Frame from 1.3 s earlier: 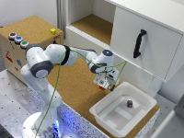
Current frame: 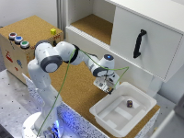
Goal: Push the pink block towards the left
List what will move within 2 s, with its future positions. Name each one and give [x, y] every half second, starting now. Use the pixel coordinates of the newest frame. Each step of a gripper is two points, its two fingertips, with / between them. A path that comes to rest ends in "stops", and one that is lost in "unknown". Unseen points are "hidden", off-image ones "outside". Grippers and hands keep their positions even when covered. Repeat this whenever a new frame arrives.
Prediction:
pinkish-red block: hidden hidden [97, 83] [93, 80] [89, 78]
gripper: [108, 86]/[108, 86] [104, 84]/[104, 84] [101, 82]/[101, 81] [97, 78]/[97, 78] [93, 75]/[93, 75]

